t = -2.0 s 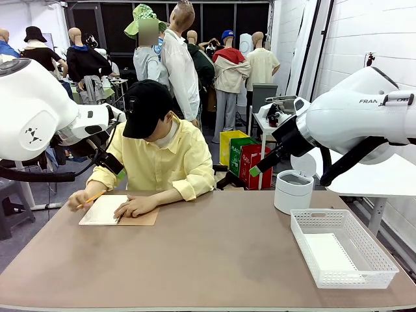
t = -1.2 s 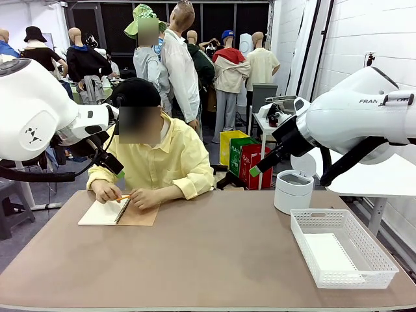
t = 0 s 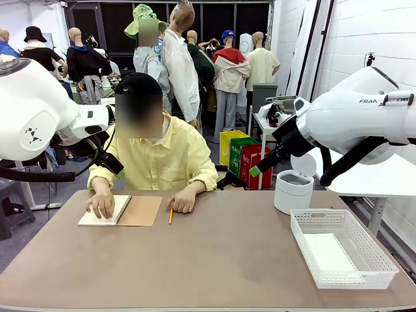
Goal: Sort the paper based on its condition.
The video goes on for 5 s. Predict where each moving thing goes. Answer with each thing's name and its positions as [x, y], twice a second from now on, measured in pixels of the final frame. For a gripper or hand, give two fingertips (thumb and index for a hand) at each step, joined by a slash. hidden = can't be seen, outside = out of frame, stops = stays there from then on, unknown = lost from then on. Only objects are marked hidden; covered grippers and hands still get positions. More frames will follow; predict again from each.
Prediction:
white sheet of paper: [105, 210] [106, 209] [108, 206] [113, 201] [121, 193] [139, 177] [149, 171] [140, 177] [143, 176] [147, 175] [152, 173]
hand on the left: [112, 212]/[107, 218] [118, 212]/[112, 221] [119, 210]/[112, 219] [126, 204]/[119, 213] [142, 193]/[135, 200] [159, 171]/[155, 177] [153, 158]/[154, 162] [135, 169]/[133, 174] [139, 169]/[137, 174] [144, 174]/[142, 180] [145, 169]/[149, 179]
hand on the right: [168, 207]/[175, 210] [134, 201]/[131, 212] [132, 202]/[127, 214] [130, 203]/[124, 215] [131, 204]/[124, 216] [132, 205]/[124, 216] [135, 199]/[128, 209] [149, 176]/[145, 179] [150, 176]/[146, 179] [152, 175]/[147, 177] [152, 166]/[144, 171]

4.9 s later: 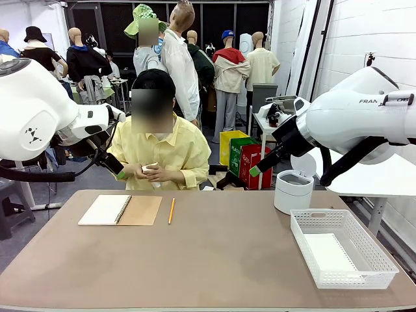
white sheet of paper: [151, 174] [155, 169] [151, 169] [150, 168] [161, 171] [173, 187] [185, 221] [187, 236] stops
hand on the left: [144, 170]/[146, 177] [149, 168]/[158, 185] [147, 168]/[153, 178] [145, 166]/[147, 172] [139, 166]/[139, 173] [135, 170]/[135, 177] [136, 177]/[135, 183] [136, 180]/[136, 186] [135, 180]/[136, 186] [134, 179]/[134, 184] [133, 178]/[131, 181]
hand on the right: [151, 166]/[142, 172] [155, 163]/[150, 165] [153, 164]/[146, 165] [153, 165]/[141, 168] [162, 168]/[153, 172] [173, 183]/[171, 188] [185, 218]/[189, 224] [200, 215]/[208, 222] [206, 198]/[212, 203] [192, 197]/[198, 199] [168, 201]/[178, 202]
robot's right gripper: [266, 163]/[252, 173] [266, 163]/[252, 173] [266, 163]/[252, 173] [266, 163]/[252, 173] [266, 163]/[252, 173] [266, 163]/[252, 173] [266, 163]/[252, 173] [266, 163]/[252, 173] [266, 163]/[252, 173] [265, 163]/[251, 173] [239, 161]/[229, 175]

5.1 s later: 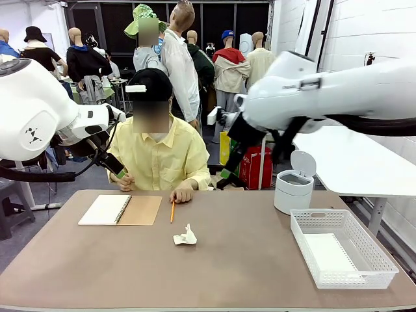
orange pencil: [173, 210] [157, 192] [141, 174] [113, 187] [111, 192] [108, 192] stops
hand on the left: [133, 178]/[131, 181] [138, 176]/[136, 182] [143, 175]/[140, 183] [115, 189]/[110, 195] [113, 194]/[108, 198] [108, 195]/[101, 200] stops
hand on the right: [171, 200]/[177, 202] [161, 184]/[162, 187] [150, 167]/[146, 172] [159, 180]/[160, 185] [157, 182]/[160, 187] [159, 184]/[162, 189] [160, 184]/[163, 189] [160, 185]/[163, 189] [157, 184]/[161, 188] stops
robot's right gripper: [232, 161]/[224, 176] [207, 177]/[203, 195] [206, 180]/[203, 198] [206, 182]/[202, 200] [196, 204]/[189, 220] [196, 211]/[187, 227] [196, 211]/[186, 227] [199, 218]/[184, 232] [196, 227]/[179, 241] [200, 230]/[181, 243] [200, 232]/[181, 245]

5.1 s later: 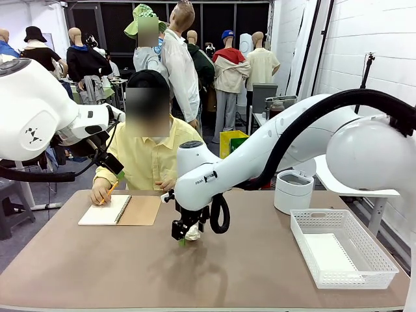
white sheet of paper: [191, 231] [190, 230] [190, 230] [189, 232] [190, 232] [206, 221] [237, 197] [251, 187] [255, 185] [272, 177] [284, 173]
orange pencil: [108, 194] [108, 194] [108, 194] [106, 194] [104, 195] [106, 199] [114, 203] [117, 205] stops
hand on the left: [109, 198]/[103, 203] [108, 198]/[102, 203] [109, 198]/[103, 203] [105, 198]/[99, 202] [101, 200]/[95, 204] [99, 203]/[93, 207] [103, 196]/[95, 203] [106, 193]/[100, 200] stops
robot's right gripper: [200, 232]/[182, 245] [200, 228]/[181, 241] [196, 231]/[181, 242] [194, 233]/[184, 240] [189, 234]/[187, 236] [202, 227]/[200, 228] [243, 195]/[241, 197] [250, 190]/[248, 192] [252, 190]/[250, 191] [275, 179]/[274, 181] [287, 171]/[285, 172]

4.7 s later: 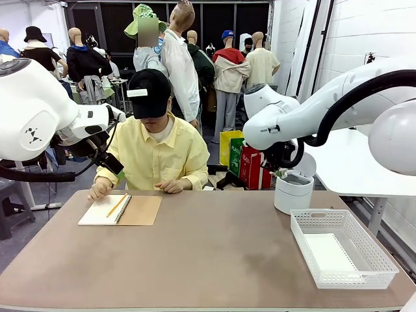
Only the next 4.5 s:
white sheet of paper: [281, 173] [286, 173] [291, 173] [294, 174] [294, 175] hidden hidden hidden hidden hidden
hand on the left: [108, 192]/[101, 197] [107, 194]/[100, 198] [105, 195]/[99, 199] [105, 196]/[99, 200] [106, 196]/[100, 200] [106, 196]/[101, 201] [107, 197]/[102, 202] [108, 199]/[104, 203] stops
robot's right gripper: [281, 175]/[280, 176] [289, 169]/[288, 170] [294, 171]/[293, 172] [293, 176]/[292, 177] [297, 172]/[292, 178] [300, 165]/[287, 178] stops

